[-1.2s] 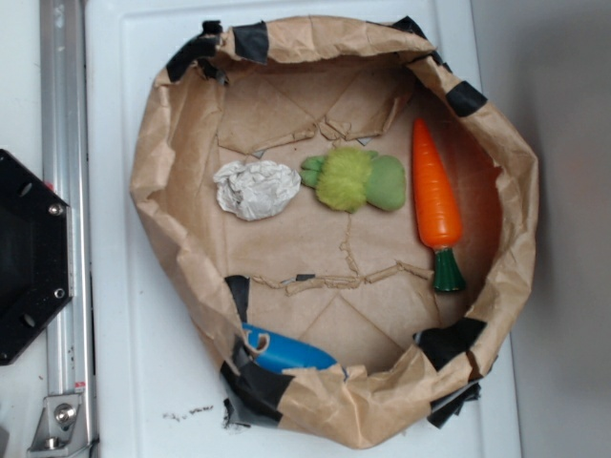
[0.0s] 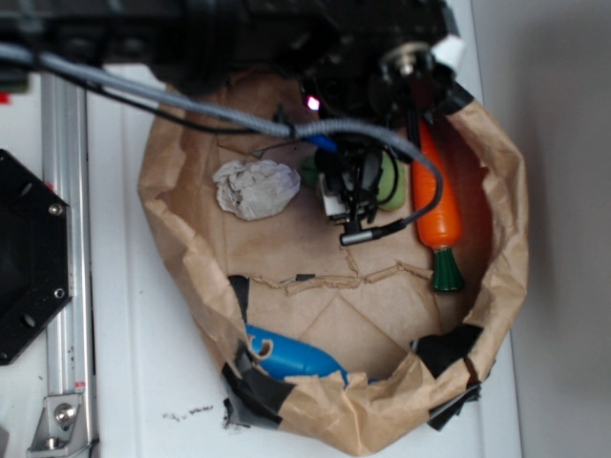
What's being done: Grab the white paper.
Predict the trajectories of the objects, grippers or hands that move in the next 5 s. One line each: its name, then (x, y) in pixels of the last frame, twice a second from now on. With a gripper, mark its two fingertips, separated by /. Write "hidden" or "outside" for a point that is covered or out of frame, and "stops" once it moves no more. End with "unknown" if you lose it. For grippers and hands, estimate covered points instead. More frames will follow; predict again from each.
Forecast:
crumpled white paper: (256, 189) (261, 187) (266, 186) (297, 186) (322, 189) hidden hidden (257, 175) hidden hidden (277, 175)
green plush toy: (355, 179) (355, 179) (355, 179) (367, 184) (364, 184) stops
robot's right gripper: (321, 94)/(343, 187) (248, 152)/(248, 235) (235, 148)/(238, 201) (261, 161)/(264, 190) (275, 170)/(278, 197) (285, 161)/(289, 208) (286, 142)/(292, 236) (289, 165)/(266, 248) (270, 146)/(250, 229) (234, 87)/(228, 174) (229, 79)/(226, 171)

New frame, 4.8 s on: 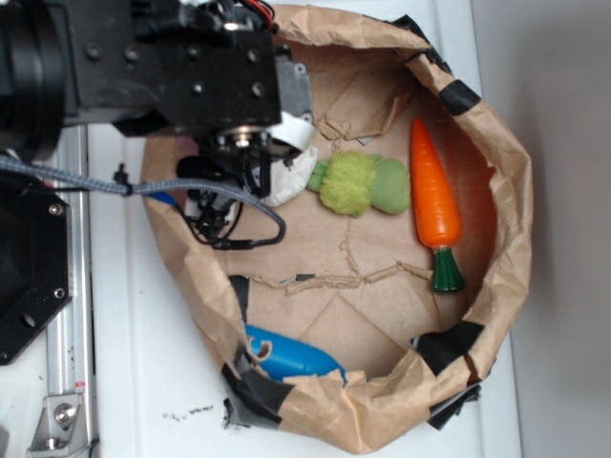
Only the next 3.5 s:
robot's right gripper: (224, 85)/(220, 177) (244, 67)/(247, 156) (251, 110)/(250, 191) (256, 116)/(263, 197) (264, 121)/(271, 200) (266, 123)/(277, 200) (272, 124)/(284, 178) (271, 142)/(280, 184)

